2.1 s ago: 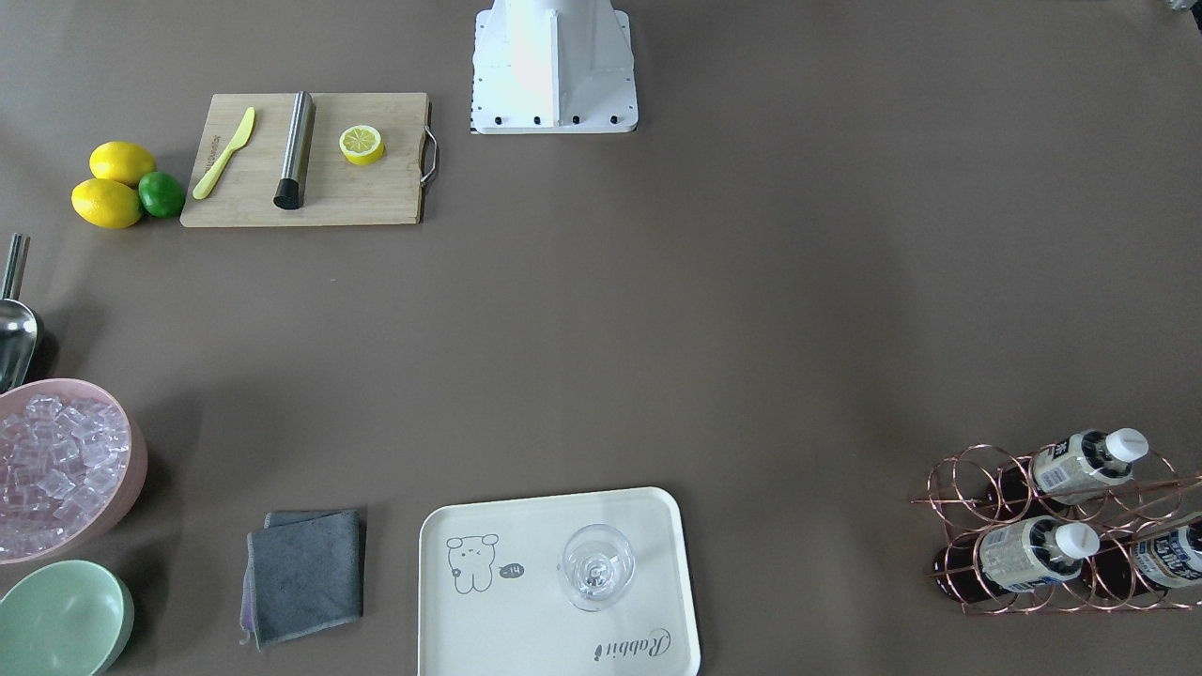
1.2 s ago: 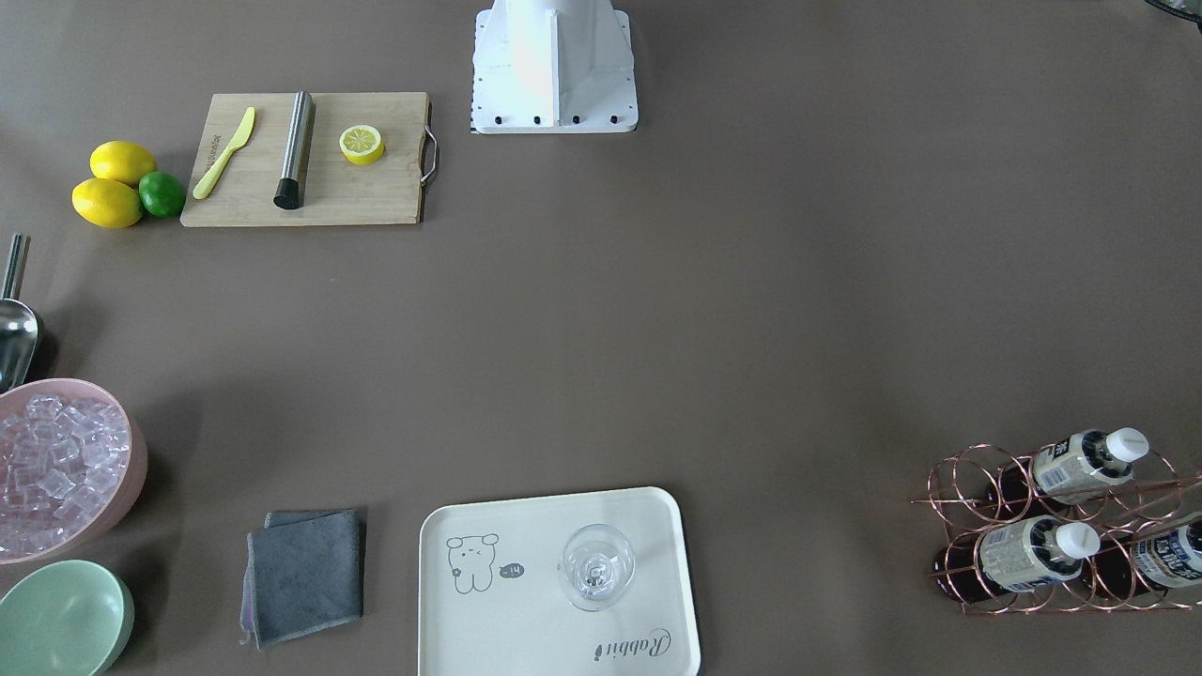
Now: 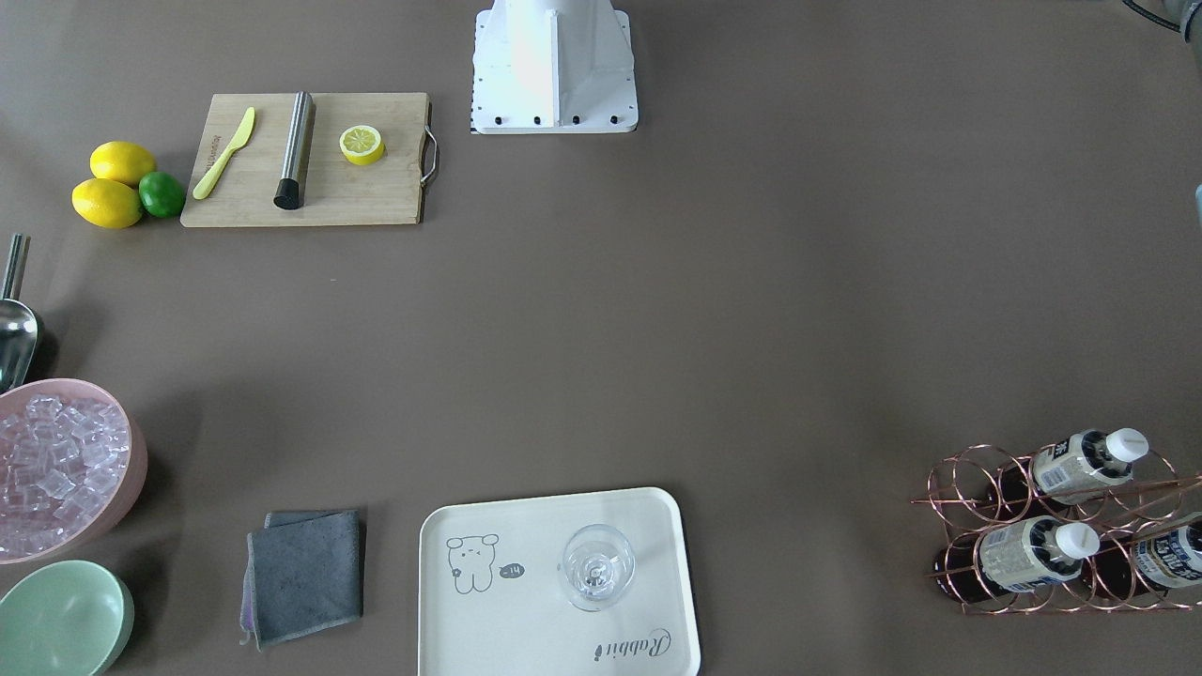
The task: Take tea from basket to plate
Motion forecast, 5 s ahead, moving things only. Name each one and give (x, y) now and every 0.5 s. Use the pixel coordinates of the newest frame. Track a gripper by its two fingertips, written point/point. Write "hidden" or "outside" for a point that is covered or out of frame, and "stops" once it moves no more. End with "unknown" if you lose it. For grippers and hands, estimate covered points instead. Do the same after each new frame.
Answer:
copper wire basket: (1071, 528) (1074, 504) (1059, 456) (1016, 387) (954, 359) (833, 329) (731, 300) (662, 273) (621, 260) (587, 252) (555, 234)
white-capped tea bottle: (1014, 558) (1026, 552) (1013, 512) (962, 440) (894, 411) (774, 381) (670, 350) (592, 317) (549, 303) (516, 294) (485, 273)
white-capped tea bottle: (1065, 471) (1073, 454) (1062, 409) (1020, 343) (956, 316) (834, 287) (731, 260) (659, 238) (618, 227) (586, 219) (556, 203)
white-capped tea bottle: (1161, 560) (1165, 540) (1159, 492) (1128, 426) (1065, 401) (936, 362) (826, 328) (745, 303) (699, 289) (663, 279) (629, 268)
robot's left gripper: outside outside outside outside/(1200, 301) (1153, 276)/(1132, 254) (996, 247)/(976, 228) (775, 205)/(764, 187) (681, 195)/(673, 177) (612, 163)/(606, 145) (577, 161)/(572, 143) (560, 163)/(555, 146)
robot's right gripper: outside outside outside outside outside outside outside outside (31, 307)/outside (163, 311)/(83, 316) (326, 330)/(246, 329)

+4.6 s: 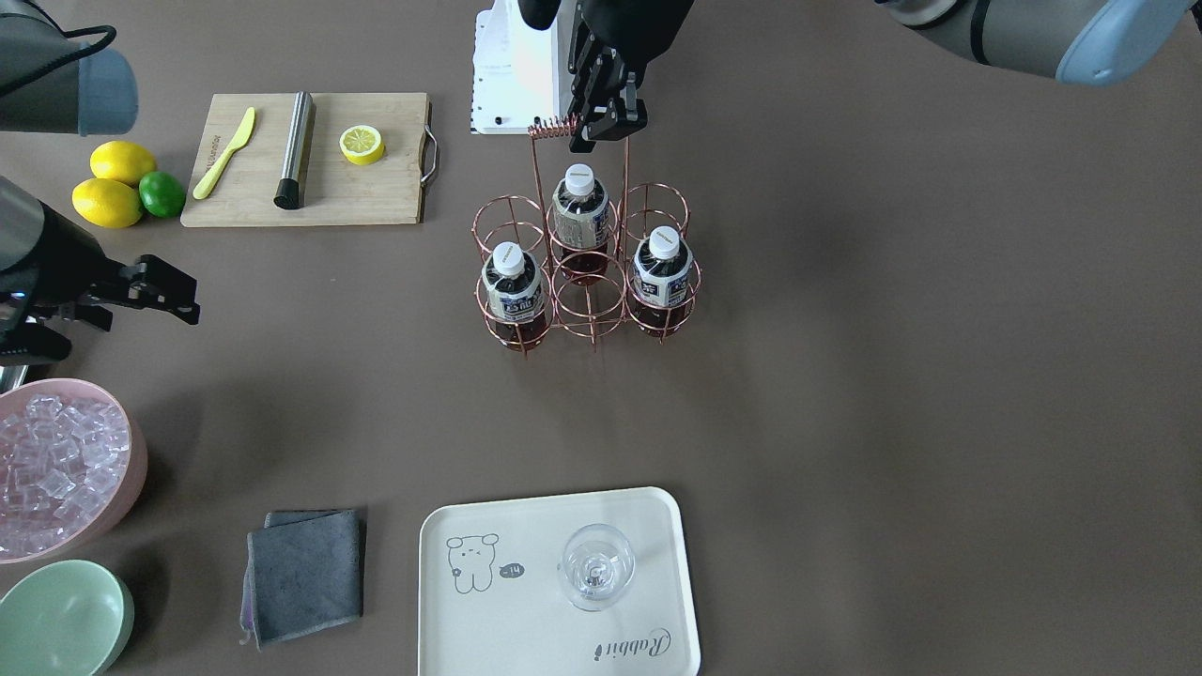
copper wire basket: (584, 252) (552, 232) (539, 228) stops
white-capped tea bottle: (513, 293) (482, 271) (471, 268) (471, 276) (471, 278) (472, 276) (473, 275) (473, 273) (473, 271) (464, 269) (451, 267)
white-capped tea bottle: (582, 218) (553, 201) (540, 197) stops
white-capped tea bottle: (659, 278) (626, 267) (614, 262) stops
robot's right gripper: (182, 313)/(102, 319) (341, 328)/(261, 326) (407, 302)/(332, 285) (454, 275)/(384, 251) (500, 248)/(434, 229) (508, 257)/(451, 240) (522, 268)/(465, 251) (518, 261)/(471, 246) (506, 248)/(475, 238) (480, 227)/(450, 217) (449, 219)/(419, 207)

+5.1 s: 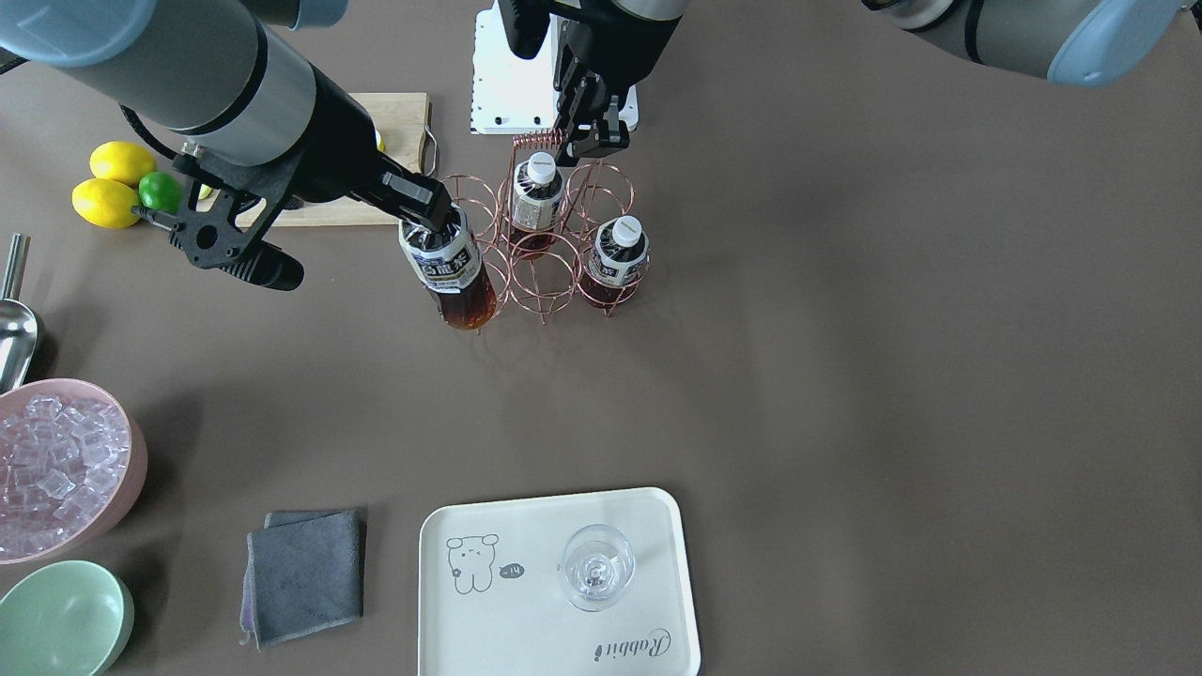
copper wire basket: (537, 233) (537, 231) (561, 245) (587, 261) (630, 280) (722, 309) (847, 348) (972, 389) (1053, 454) (1064, 485) (1073, 516)
white-capped tea bottle: (449, 267) (452, 372) (457, 441) (462, 508) (467, 558) stops
white-capped tea bottle: (535, 201) (537, 201) (563, 215) (590, 229) (633, 247) (724, 272) (846, 309) (968, 348) (1051, 404) (1072, 437) (1091, 470)
white-capped tea bottle: (614, 259) (614, 261) (645, 276) (678, 292) (726, 310) (818, 332) (947, 364) (1077, 399) (1156, 473) (1162, 514) (1166, 555)
robot's left gripper: (558, 173)/(553, 156) (559, 174)/(554, 156) (567, 168)/(562, 150) (601, 168)/(594, 150) (699, 188)/(688, 169) (819, 228)/(806, 210) (1033, 263)/(1012, 245) (1178, 306)/(1151, 287) outside outside outside
robot's right gripper: (447, 221)/(417, 209) (460, 318)/(426, 303) (415, 475)/(382, 460) (434, 534)/(401, 522) (471, 545)/(438, 537) (473, 550)/(438, 545) (509, 539)/(427, 528) (453, 436)/(358, 429) (262, 327)/(176, 325) (50, 262)/outside outside

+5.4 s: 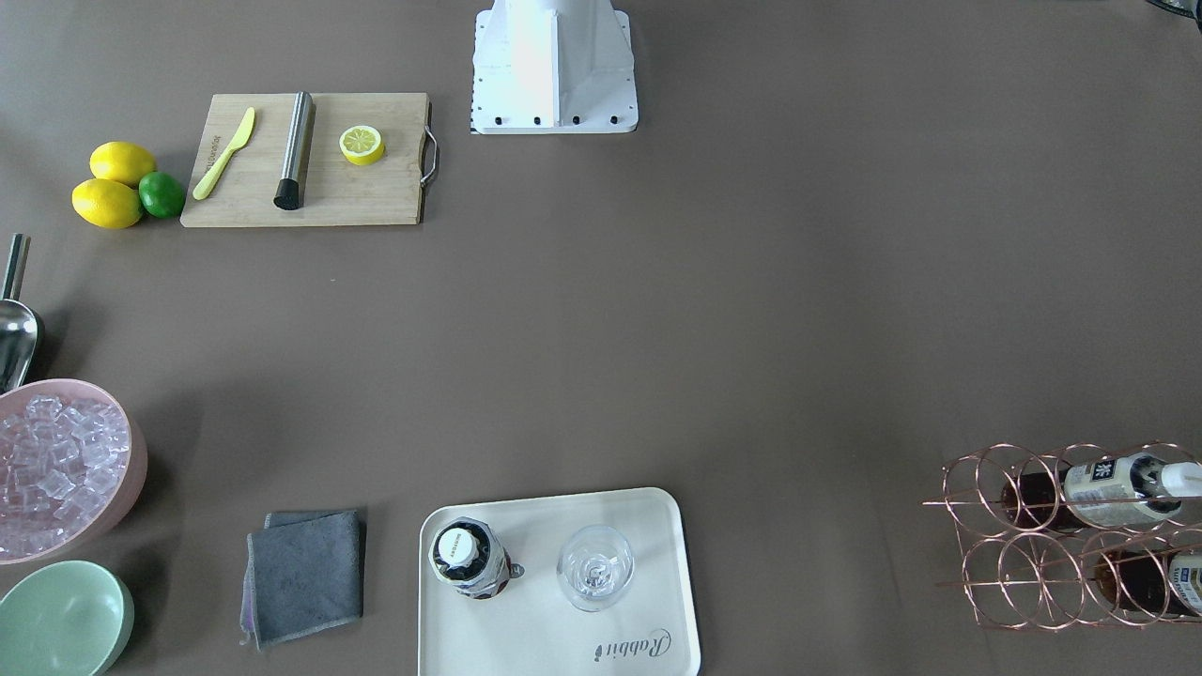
copper wire basket: (1080, 537) (1084, 557) (1089, 577) (1093, 594) (1088, 578) (1083, 562) (1073, 554) (1059, 558) stops
white-capped tea bottle: (1104, 494) (1109, 514) (1113, 535) (1117, 553) (1107, 538) (1097, 522) (1081, 511) (1062, 511) stops
white-capped tea bottle: (1168, 584) (1171, 605) (1173, 626) (1175, 645) (1171, 627) (1167, 610) (1162, 600) stops

